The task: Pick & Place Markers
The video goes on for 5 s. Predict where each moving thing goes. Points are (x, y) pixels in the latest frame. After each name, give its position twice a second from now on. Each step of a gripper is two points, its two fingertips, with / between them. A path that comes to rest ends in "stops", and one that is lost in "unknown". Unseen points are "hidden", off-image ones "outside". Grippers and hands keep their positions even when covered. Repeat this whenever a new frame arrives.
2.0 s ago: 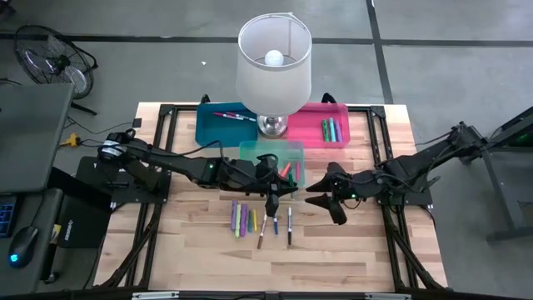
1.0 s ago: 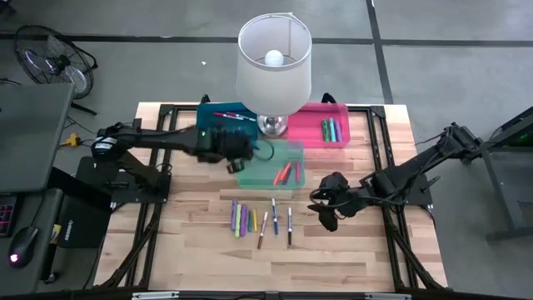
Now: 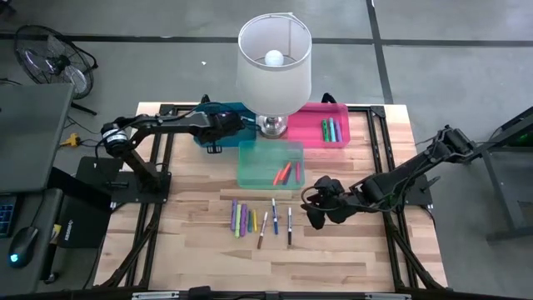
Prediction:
light purple marker: (234, 215) (234, 215) (234, 215) (234, 215) (234, 215) (234, 215) (231, 215) (224, 216) (205, 215) (194, 215) hidden
lime green marker: (238, 220) (238, 220) (238, 220) (238, 220) (238, 220) (238, 220) (243, 221) (257, 224) (263, 226) stops
purple marker: (243, 220) (243, 220) (243, 220) (243, 220) (243, 220) (243, 220) (249, 220) (263, 221) (273, 223) (270, 222) (267, 221)
short teal marker: (250, 221) (250, 221) (250, 221) (250, 221) (250, 221) (250, 221) (255, 221) (266, 222) (277, 224) stops
short yellow marker: (255, 220) (255, 220) (255, 220) (255, 220) (255, 220) (255, 220) (259, 221) (271, 223) (281, 224) stops
brown and white pen: (262, 230) (262, 230) (262, 230) (262, 230) (262, 230) (262, 230) (264, 231) (270, 233) (294, 236) (310, 234) (325, 230)
blue and white pen: (275, 217) (275, 217) (275, 217) (275, 217) (275, 217) (275, 217) (276, 217) (278, 217) (296, 217) (310, 216) (319, 215)
black and white pen: (290, 226) (290, 226) (290, 226) (290, 226) (290, 226) (290, 226) (290, 226) (290, 226) (301, 227) (316, 228) (330, 227)
robot's left gripper: (215, 125)/(216, 127) (220, 126)/(220, 130) (214, 126)/(215, 133) (212, 143)/(214, 150) (213, 176)/(217, 182) (225, 199)/(232, 202) (230, 212)/(236, 215) (233, 215)/(239, 218) (225, 212)/(232, 215) (194, 204)/(202, 207) (176, 215)/(183, 216)
robot's right gripper: (302, 206)/(307, 200) (301, 206)/(306, 200) (301, 205)/(306, 199) (304, 209)/(309, 202) (314, 212)/(320, 206) stops

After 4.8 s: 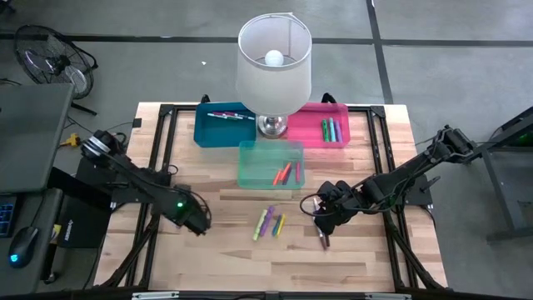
light purple marker: hidden hidden hidden (182, 218) hidden hidden (259, 200) (263, 205) stops
brown and white pen: (320, 232) (332, 226) (344, 219) (356, 212) (362, 208) (362, 205) stops
blue and white pen: (319, 215) hidden hidden hidden hidden hidden (362, 196) stops
black and white pen: (325, 228) (338, 224) (351, 221) (365, 217) (371, 213) (374, 210) stops
robot's left gripper: (179, 212)/(187, 213) (175, 216)/(182, 217) (179, 217)/(181, 217) (184, 216)/(187, 217) (213, 217)/(215, 218) (244, 211)/(245, 214) (261, 204)/(261, 208) (265, 209)/(265, 213) stops
robot's right gripper: (315, 213)/(319, 206) (314, 213)/(319, 206) (314, 212)/(318, 204) (330, 209)/(335, 201) (340, 193)/(345, 186) (319, 203)/(321, 194) (287, 205)/(287, 194) (281, 205)/(279, 193) (272, 209)/(270, 198) (266, 209)/(263, 199) (265, 210)/(263, 203)

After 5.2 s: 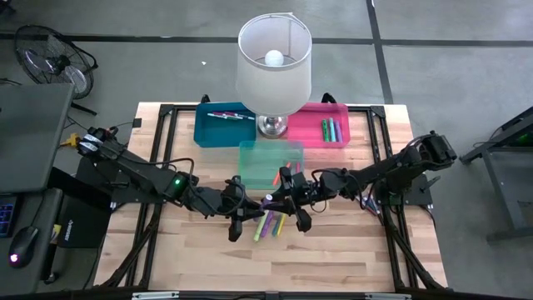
light purple marker: (264, 207) (264, 206) (268, 202) hidden hidden hidden hidden hidden (329, 124) hidden hidden
robot's left gripper: (265, 210)/(265, 213) (264, 206)/(265, 217) (255, 190)/(259, 207) (239, 176)/(246, 192) (238, 178)/(246, 193) (238, 178)/(246, 192) (239, 179)/(247, 193) (241, 185)/(248, 199) stops
robot's right gripper: (264, 206)/(263, 203) (263, 205)/(262, 201) (262, 200)/(262, 197) (288, 173)/(289, 170) (317, 137)/(318, 134) (322, 129)/(323, 126) (324, 128)/(325, 125) (324, 130)/(323, 128) (326, 131)/(324, 130) (326, 136)/(320, 131) (331, 125)/(327, 116)

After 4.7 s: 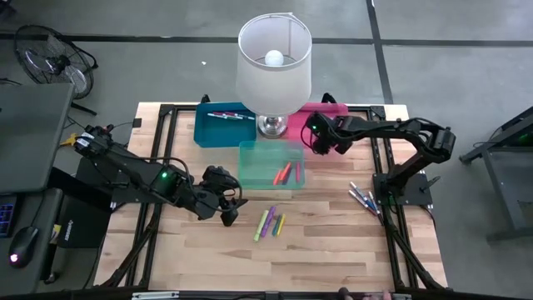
robot's left gripper: (241, 187)/(248, 201) (240, 187)/(248, 201) (241, 188)/(247, 203) (241, 188)/(247, 204) (241, 190)/(246, 206) (237, 190)/(242, 207) (236, 193)/(238, 210) stops
robot's right gripper: (326, 135)/(319, 129) (336, 120)/(335, 110) (350, 141)/(352, 132) (359, 167)/(366, 159) (354, 187)/(363, 181) (356, 200)/(366, 197) (365, 210)/(376, 208) (368, 213)/(379, 212) (372, 214)/(383, 213) (370, 215)/(381, 213) (368, 216)/(378, 214)

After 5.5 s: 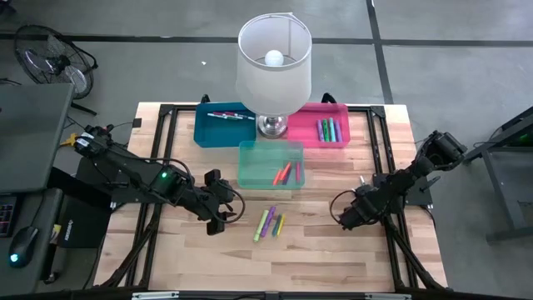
brown and white pen: hidden hidden hidden (345, 205) (341, 201) (341, 197) (341, 191) (340, 183) (340, 175) (341, 166) (342, 157)
blue and white pen: (367, 193) (368, 193) (367, 193) (365, 193) (365, 193) (364, 193) (361, 193) (356, 191) (352, 189) (348, 187) (347, 187)
black and white pen: (376, 208) (373, 209) (371, 209) (371, 209) (371, 209) (369, 210) (365, 211) (363, 212) (359, 212) (353, 212) (329, 202)
robot's left gripper: (235, 197)/(237, 215) (235, 198)/(237, 215) (235, 198)/(237, 215) (235, 198)/(237, 215) (235, 198)/(237, 215) (235, 198)/(237, 215) (235, 198)/(237, 215) (235, 198)/(237, 215) (235, 198)/(237, 215) (238, 196)/(240, 214) (258, 197)/(261, 216)
robot's right gripper: (367, 216)/(377, 214) (349, 226)/(358, 223) (341, 224)/(350, 220) (354, 219)/(364, 216) (368, 217)/(378, 214) (365, 220)/(375, 218) (363, 221)/(371, 219) (365, 221)/(367, 220) (366, 222)/(367, 222) (356, 224)/(357, 224) (335, 214)/(336, 213)

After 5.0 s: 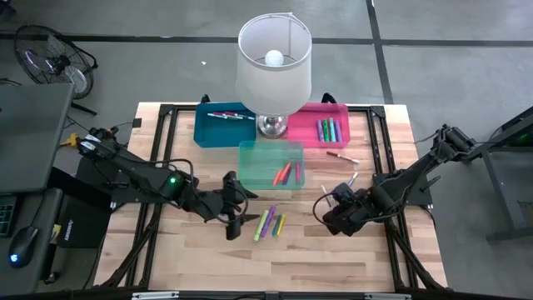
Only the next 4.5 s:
black and white pen: (329, 202) (313, 189) (300, 181) (290, 177) (282, 177) (280, 177) (279, 177) (279, 177) (275, 171) (271, 165)
robot's left gripper: (258, 197)/(261, 216) (278, 185)/(282, 201) (288, 165)/(291, 180) (289, 163)/(291, 179) (289, 166)/(291, 181) (290, 173)/(290, 177) (290, 176)/(290, 178) (289, 176)/(289, 178) (288, 171)/(289, 172) (273, 155)/(274, 156)
robot's right gripper: (335, 214)/(336, 213) (318, 202)/(319, 201) (303, 192)/(304, 191) (293, 186)/(294, 184) (284, 190)/(284, 189) (283, 187)/(283, 186) (284, 187)/(284, 186) (284, 187)/(284, 185) (284, 185)/(286, 177) (310, 165)/(315, 156)

